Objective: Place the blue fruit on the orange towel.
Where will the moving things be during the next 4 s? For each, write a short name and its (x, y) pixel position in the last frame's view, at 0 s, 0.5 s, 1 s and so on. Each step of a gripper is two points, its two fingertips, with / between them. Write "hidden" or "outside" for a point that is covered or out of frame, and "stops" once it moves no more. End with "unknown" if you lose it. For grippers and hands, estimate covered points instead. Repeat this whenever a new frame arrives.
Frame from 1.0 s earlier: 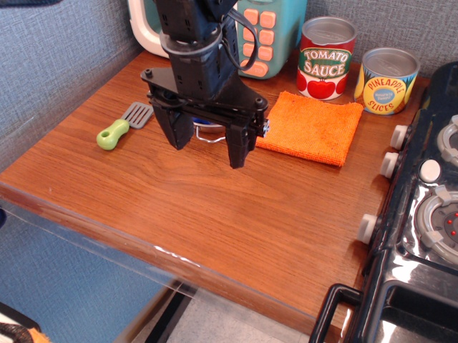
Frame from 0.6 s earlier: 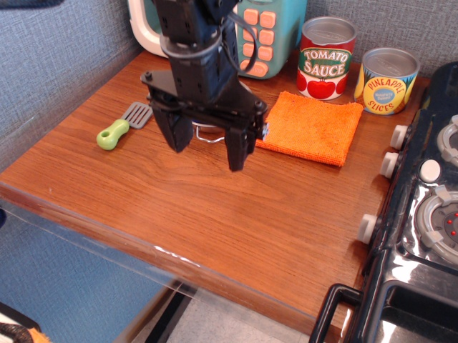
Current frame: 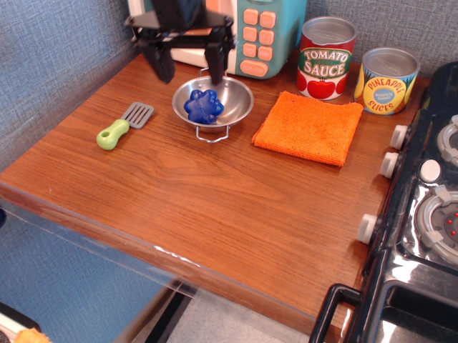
blue toy berry cluster: (204, 106) (204, 106) (209, 109) (219, 115) (219, 115) (230, 86) (285, 77) (327, 109) (328, 118)
black robot gripper: (166, 81)/(217, 83) (187, 80)/(233, 80) (198, 104)/(243, 106) (197, 124)/(239, 128) (199, 125)/(236, 128) (211, 96)/(249, 102) (263, 86)/(303, 94) (266, 92)/(312, 104) (258, 90)/(307, 101)

